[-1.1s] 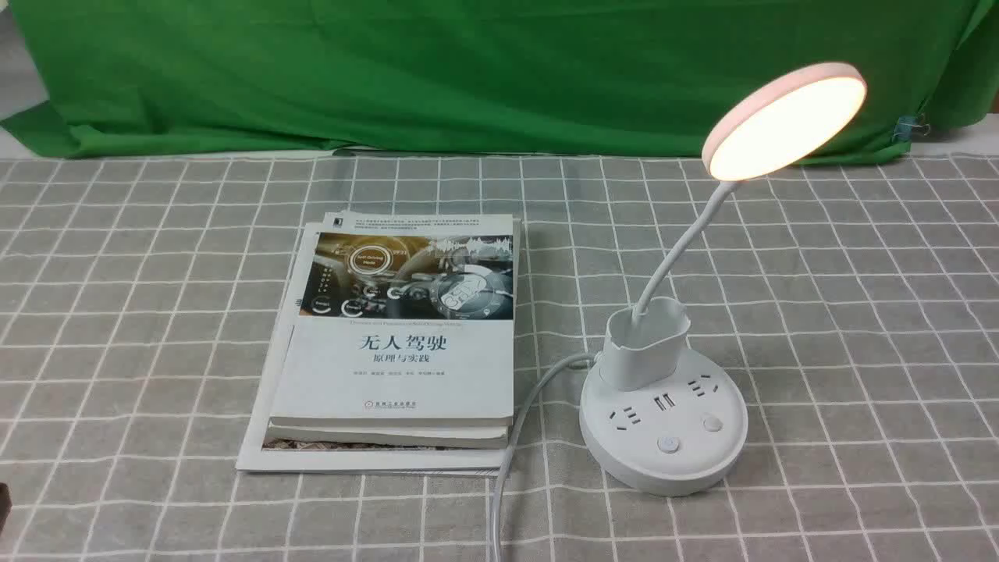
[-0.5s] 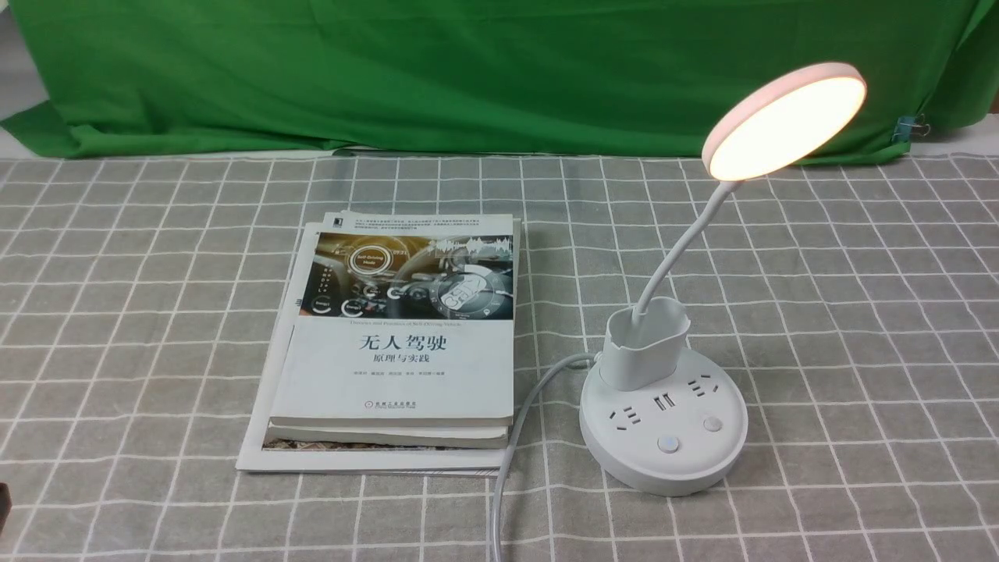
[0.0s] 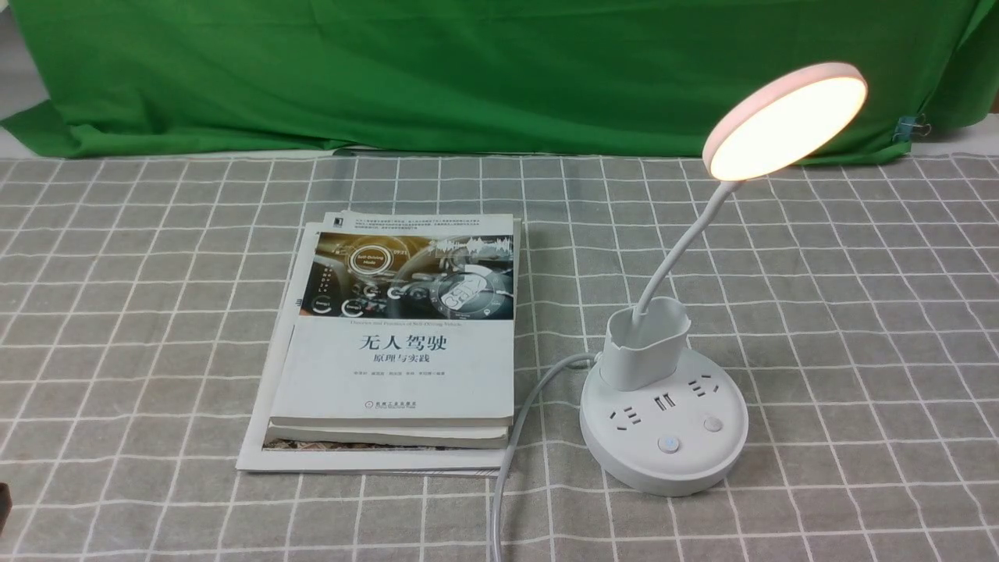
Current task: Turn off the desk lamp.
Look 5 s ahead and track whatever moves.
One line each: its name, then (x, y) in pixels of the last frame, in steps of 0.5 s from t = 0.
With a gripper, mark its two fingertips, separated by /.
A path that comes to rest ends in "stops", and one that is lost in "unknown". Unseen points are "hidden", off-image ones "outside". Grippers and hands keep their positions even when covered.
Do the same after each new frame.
robot's right gripper: outside outside (943, 416)/(951, 417) (885, 417)/(890, 417) (765, 406)/(769, 405) (714, 416)/(719, 414) (707, 409)/(713, 408) (714, 410)/(720, 408) (720, 405)/(726, 403) (713, 419)/(719, 418) (725, 379)/(731, 378)

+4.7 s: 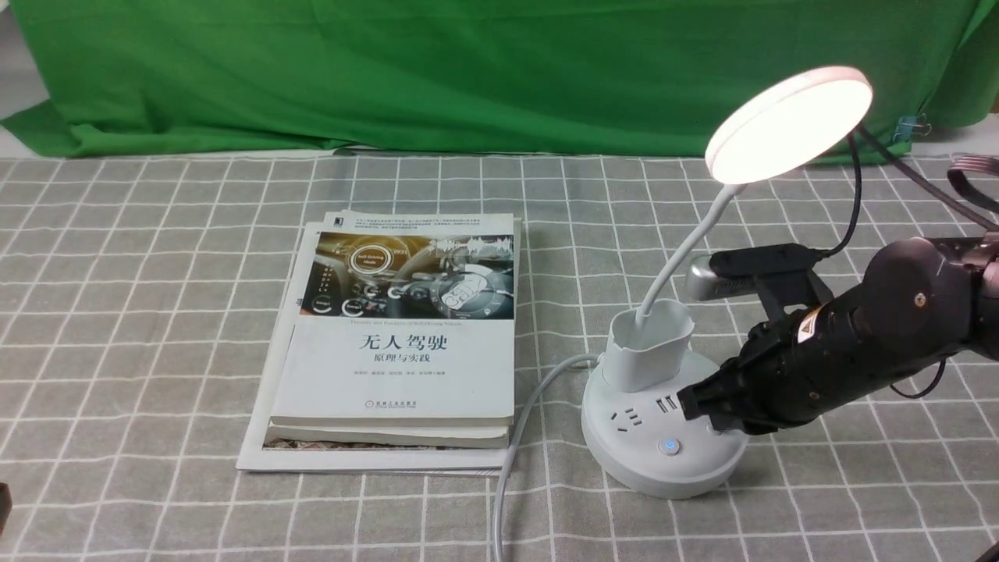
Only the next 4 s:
robot's right gripper: (715, 414)/(721, 413) (726, 405)/(731, 404) (730, 389)/(734, 387) (857, 275)/(862, 274) outside outside outside outside outside

